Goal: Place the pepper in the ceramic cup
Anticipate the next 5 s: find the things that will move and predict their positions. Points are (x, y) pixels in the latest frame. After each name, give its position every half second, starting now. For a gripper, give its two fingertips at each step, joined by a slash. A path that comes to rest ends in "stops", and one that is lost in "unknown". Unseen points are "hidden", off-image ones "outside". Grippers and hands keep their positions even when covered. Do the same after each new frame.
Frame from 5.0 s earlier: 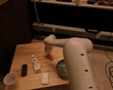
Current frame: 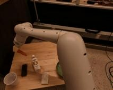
red pepper: (21, 52) (19, 54) (18, 55) (16, 57) (14, 59) (12, 60) (10, 62) (9, 64) (8, 65) (7, 68) (6, 69)
robot's right gripper: (16, 49)/(16, 49) (14, 51)/(14, 51) (12, 53)/(12, 52) (10, 54)/(11, 54) (10, 54)/(11, 54) (5, 58)/(5, 57) (3, 59)/(4, 59) (1, 62)/(1, 61) (0, 63)/(1, 62) outside outside

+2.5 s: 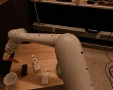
red pepper: (12, 60) (10, 62) (9, 64) (8, 65) (7, 68) (6, 69) (7, 69) (8, 70) (9, 70) (11, 70) (12, 71)
robot's right gripper: (5, 58)/(5, 57) (3, 59)/(4, 59) (1, 62)/(1, 61) (0, 63)/(1, 62) outside outside outside outside (0, 68)/(1, 68) (1, 68)/(1, 68) (3, 69)/(4, 68)

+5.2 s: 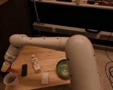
red pepper: (12, 71) (13, 71) (12, 71) (10, 73) (8, 74) (7, 74) (8, 74) (9, 73) (9, 73) (10, 72) (10, 72)
robot's right gripper: (3, 69)/(3, 68) (4, 70)/(4, 69) (3, 70)/(3, 70) (0, 71)/(0, 70) outside outside outside outside outside outside outside

